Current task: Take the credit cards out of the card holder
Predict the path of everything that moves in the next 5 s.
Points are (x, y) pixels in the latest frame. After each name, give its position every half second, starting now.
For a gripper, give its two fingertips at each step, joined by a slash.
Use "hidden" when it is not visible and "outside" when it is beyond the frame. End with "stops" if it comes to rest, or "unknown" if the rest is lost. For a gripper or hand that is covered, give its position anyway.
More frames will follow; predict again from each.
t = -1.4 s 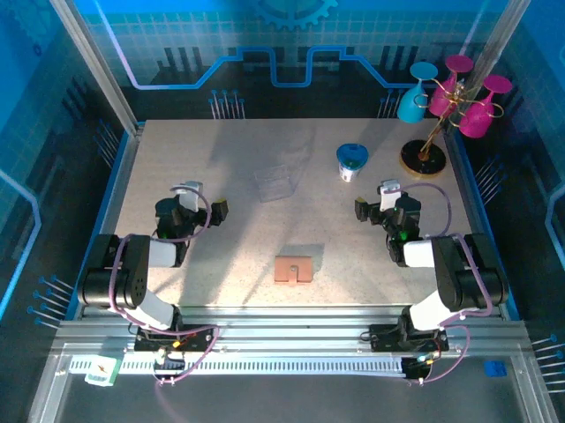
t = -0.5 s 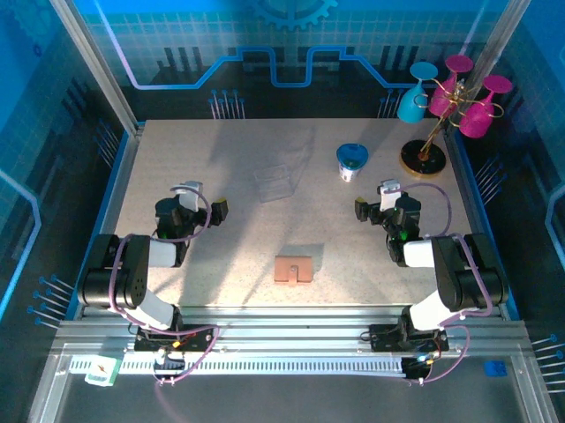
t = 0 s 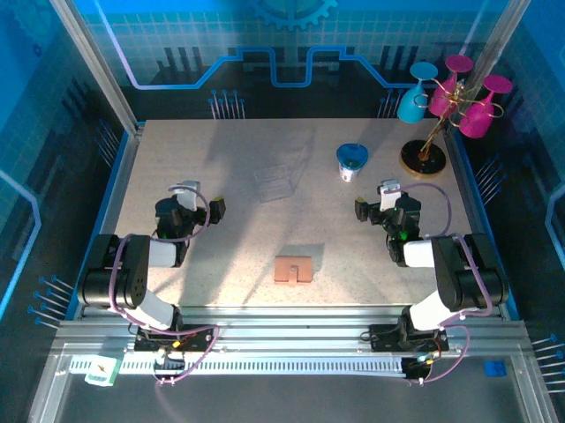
clear acrylic card stand: (274, 183) (274, 183) (274, 183) (274, 183) (274, 183) (274, 183) (274, 183) (276, 187) (280, 192) (289, 200) (297, 196)
robot's left gripper: (193, 194)/(220, 198) (192, 194)/(219, 197) (190, 188)/(220, 190) (205, 187)/(230, 179) (242, 177)/(254, 172) (249, 173)/(258, 170) (252, 176)/(258, 175) (255, 176)/(257, 176) (256, 181)/(256, 181) (272, 192)/(272, 192) (278, 187)/(278, 187)
robot's right gripper: (361, 198)/(390, 193) (364, 198)/(393, 194) (358, 191)/(388, 183) (340, 193)/(369, 184) (334, 200)/(363, 194) (337, 201)/(367, 196) stops

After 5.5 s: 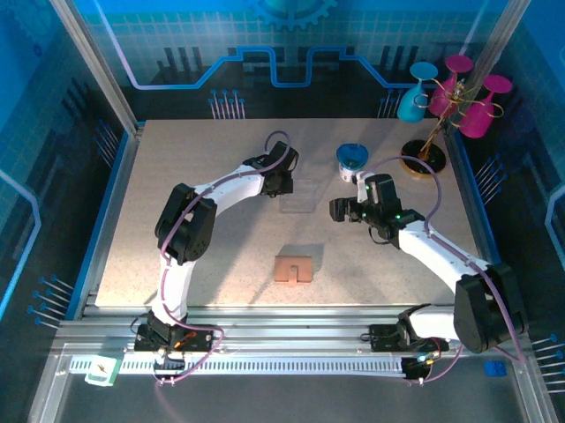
robot's left gripper: (278, 187)/(281, 187) (274, 182)/(283, 182) (273, 217)/(283, 217) (283, 240)/(292, 239) (286, 241)/(295, 240) (280, 244)/(288, 241) (275, 253)/(281, 250) (272, 260)/(278, 257) (270, 263)/(276, 260) (272, 254)/(273, 253) (276, 255)/(276, 255)
robot's right gripper: (335, 205)/(364, 201) (327, 208)/(354, 203) (302, 250)/(324, 245) (288, 288)/(308, 285) (282, 290)/(301, 288) (289, 270)/(306, 272) (291, 258)/(303, 260) (287, 253)/(298, 255) (296, 248)/(309, 249) (291, 247)/(300, 247) (287, 256)/(295, 255)

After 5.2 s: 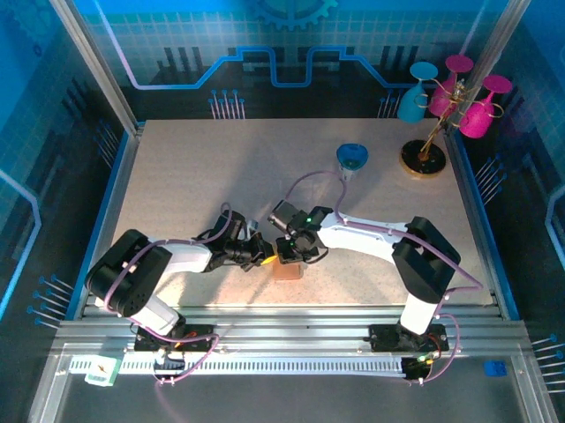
robot's left gripper: (276, 255)/(276, 255) (276, 256)/(276, 256) (277, 256)/(277, 256) (276, 256)/(276, 256) (276, 256)/(276, 256) (276, 256)/(276, 256) (266, 244)/(271, 241) (256, 239)/(262, 235) (255, 240)/(260, 236) (256, 243)/(261, 240) (276, 244)/(281, 241)
robot's right gripper: (286, 258)/(294, 257) (285, 261)/(295, 259) (284, 261)/(294, 259) (286, 262)/(294, 259) (289, 260)/(292, 259) (292, 256)/(294, 255) (295, 249)/(297, 249) (290, 243)/(290, 243) (285, 239)/(285, 239) (312, 241)/(312, 241) (329, 249)/(329, 249)

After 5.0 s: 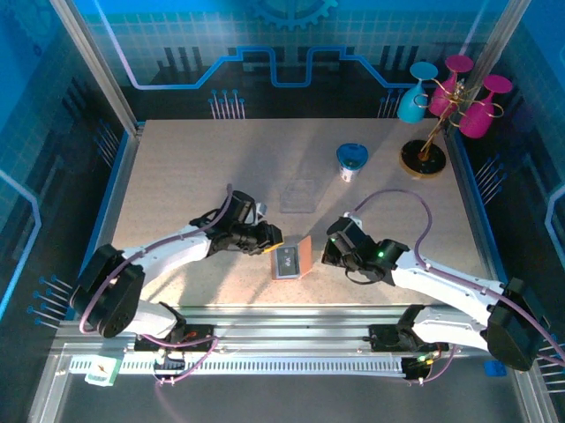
robot's left gripper: (278, 245)/(283, 242) (305, 255)/(307, 253) (310, 256)/(311, 255) (311, 256)/(312, 256) (306, 254)/(307, 254) (288, 254)/(288, 254) (279, 258)/(280, 258) (279, 261)/(279, 261) (275, 258)/(275, 258) (290, 254)/(291, 254) (292, 258)/(292, 258)
robot's right gripper: (330, 249)/(330, 249) (336, 254)/(337, 255) (317, 239)/(329, 241) (311, 247)/(316, 248) (316, 255)/(319, 256) (308, 260)/(312, 261) (306, 263)/(309, 263) (304, 262)/(306, 263) (310, 259)/(313, 259) (304, 251)/(310, 252) (299, 256)/(304, 257)

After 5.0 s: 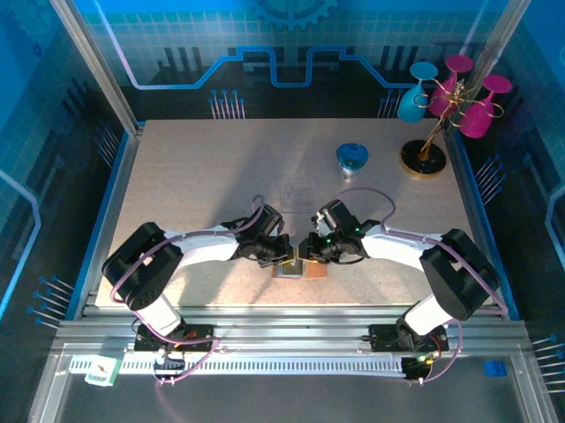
black credit card: (292, 261) (293, 261) (294, 262) (294, 262) (295, 262) (296, 262) (296, 262) (300, 262) (310, 262) stops
robot's right gripper: (299, 256)/(304, 257) (296, 259)/(300, 260) (300, 260)/(306, 262) (302, 255)/(307, 257) (303, 259)/(308, 260) (302, 261)/(306, 262) (303, 260)/(305, 261) (307, 260)/(308, 261) (319, 260)/(320, 261) (317, 259)/(320, 260) (313, 263)/(316, 264)

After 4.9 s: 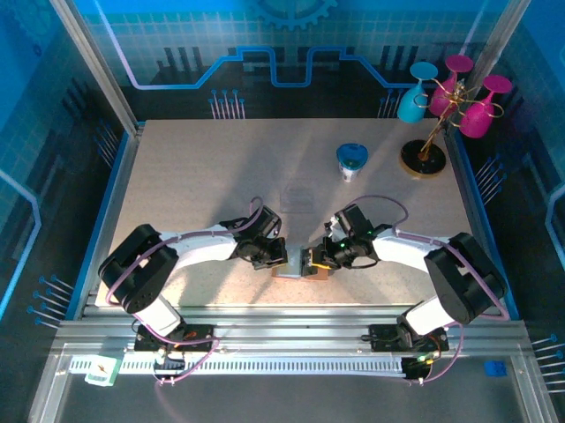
black credit card: (309, 262) (309, 260) (300, 259) (301, 252) (299, 232) (299, 213) (300, 194) (298, 184) (298, 184) (300, 191) (300, 191)
robot's left gripper: (284, 262)/(285, 262) (282, 260)/(282, 260) (277, 255)/(277, 255) (269, 252)/(270, 252) (266, 253)/(270, 252) (260, 249)/(266, 248) (251, 248)/(257, 246) (247, 249)/(254, 247) (244, 250)/(250, 248) stops
robot's right gripper: (312, 262)/(315, 264) (314, 261)/(315, 261) (303, 259)/(304, 259) (306, 254)/(306, 254) (306, 230)/(306, 230) (307, 219)/(307, 219) (307, 189)/(307, 188) (303, 181)/(303, 181) (303, 182)/(303, 182) (305, 190)/(305, 190) (303, 187)/(303, 182)

